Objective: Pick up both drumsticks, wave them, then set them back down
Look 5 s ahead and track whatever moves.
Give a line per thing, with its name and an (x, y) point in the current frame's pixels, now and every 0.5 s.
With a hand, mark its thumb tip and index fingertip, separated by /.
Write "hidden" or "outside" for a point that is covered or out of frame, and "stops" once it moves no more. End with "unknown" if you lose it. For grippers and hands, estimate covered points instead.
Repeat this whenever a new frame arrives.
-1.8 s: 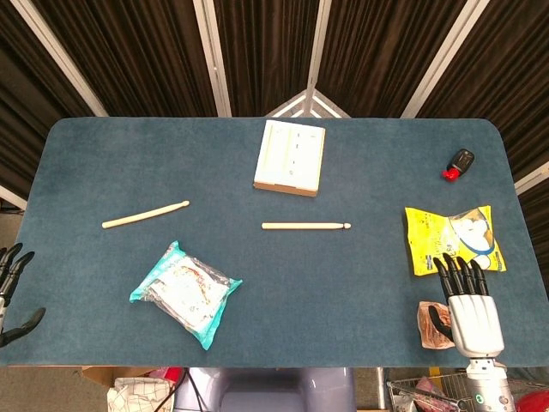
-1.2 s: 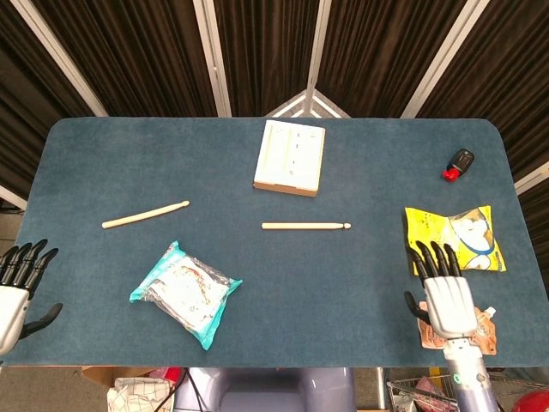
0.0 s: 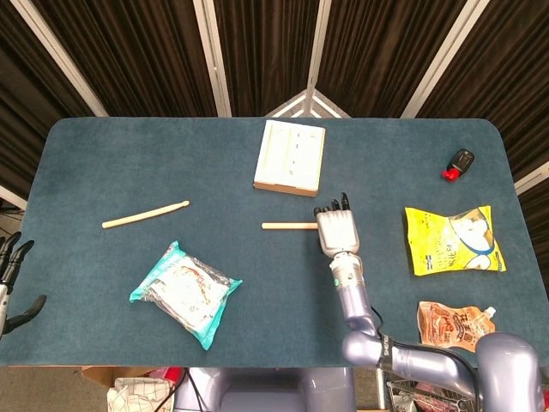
wooden drumstick: (306, 226) (306, 226) (306, 226) (306, 227) (306, 229) (305, 230) (300, 230) (288, 229) (277, 219) (291, 202) (315, 187)
left robot hand: (45, 296)/(33, 241) (45, 290)/(37, 238) (47, 288)/(38, 235) (48, 286)/(40, 234) (48, 286)/(41, 235) (49, 286)/(42, 236) (50, 286)/(42, 236) (48, 285)/(39, 234) (48, 278)/(41, 227) (63, 259)/(58, 213) (92, 233)/(88, 202)
right robot hand: (321, 240)/(315, 210) (311, 235)/(306, 207) (310, 235)/(306, 209) (308, 234)/(305, 213) (307, 235)/(305, 216) (306, 235)/(303, 220) (302, 237)/(299, 221) (291, 236)/(288, 221) (280, 226)/(278, 212) (292, 208)/(293, 195) (315, 195)/(319, 181)

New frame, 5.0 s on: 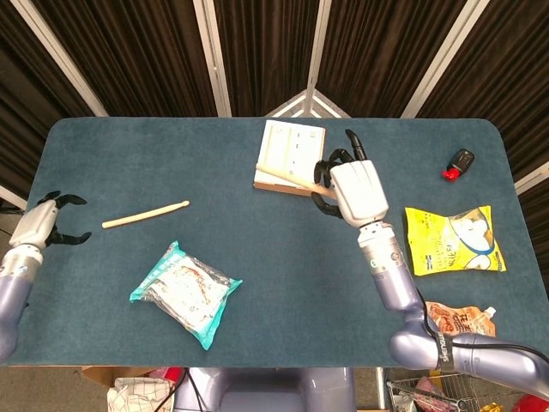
wooden drumstick: (146, 215) (146, 215) (146, 215) (146, 215) (146, 216) (148, 221) (150, 225) (150, 224) (153, 226) stops
wooden drumstick: (313, 187) (334, 185) (345, 185) (347, 187) (351, 186) (355, 186) (358, 186) (360, 185) stops
left robot hand: (90, 233)/(86, 203) (116, 225)/(112, 201) (126, 227)/(122, 207) (133, 230)/(128, 212) (142, 230)/(137, 214) (146, 232)/(142, 219) (148, 234)/(144, 222) (148, 234)/(146, 222) (152, 235)/(149, 223) stops
right robot hand: (314, 195)/(317, 181) (333, 192)/(337, 179) (344, 192)/(348, 179) (345, 193)/(349, 181) (349, 193)/(353, 180) (352, 193)/(357, 180) (355, 192)/(359, 179) (357, 191)/(361, 179) (359, 190)/(364, 178) stops

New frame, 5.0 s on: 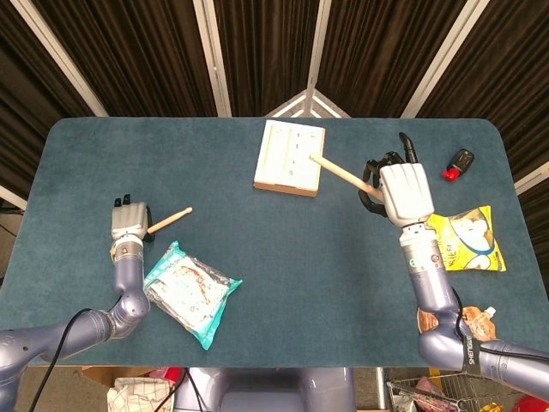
wooden drumstick: (152, 229) (151, 230) (152, 231) (149, 222) (148, 201) (156, 196) (174, 201) (197, 197) (220, 201) (220, 192) (228, 194)
wooden drumstick: (364, 185) (366, 186) (369, 186) (365, 185) (368, 181) (365, 166) (348, 153) (315, 158) (297, 167) (293, 171) (287, 176)
left robot hand: (154, 237)/(150, 226) (154, 237)/(151, 226) (154, 237)/(151, 227) (152, 228)/(148, 217) (150, 207)/(147, 195) (168, 198)/(161, 189) (190, 201)/(181, 192) (210, 198)/(201, 189) (232, 203)/(222, 194) (231, 193)/(220, 185) (238, 197)/(228, 188)
right robot hand: (360, 191)/(365, 179) (362, 192)/(367, 179) (365, 192)/(370, 179) (362, 191)/(367, 179) (364, 187)/(369, 174) (362, 172)/(368, 159) (343, 158)/(349, 145) (311, 164)/(315, 151) (294, 173)/(297, 159) (293, 177)/(293, 163) (288, 183)/(288, 168)

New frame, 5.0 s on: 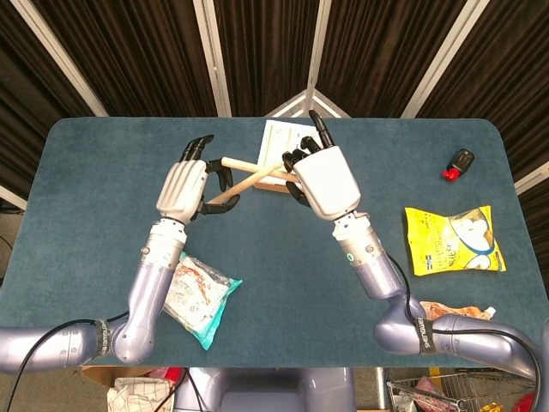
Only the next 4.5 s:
wooden drumstick: (228, 194) (228, 197) (185, 200) (141, 202) (130, 205) (143, 211) stops
wooden drumstick: (287, 176) (284, 180) (315, 177) (338, 181) (329, 200) (307, 219) (299, 224) stops
left robot hand: (238, 197)/(228, 188) (241, 199)/(231, 191) (195, 203)/(187, 193) (148, 207)/(141, 196) (134, 211)/(130, 200) (143, 216)/(142, 205) (144, 221)/(146, 207) (147, 223)/(155, 188) (104, 264)/(104, 211) (43, 313)/(32, 255)
right robot hand: (288, 183)/(288, 168) (285, 187)/(284, 170) (314, 183)/(315, 168) (336, 187)/(339, 174) (329, 205)/(330, 191) (310, 224)/(305, 209) (303, 231)/(295, 214) (310, 225)/(300, 184) (354, 244)/(353, 190) (394, 281)/(397, 226)

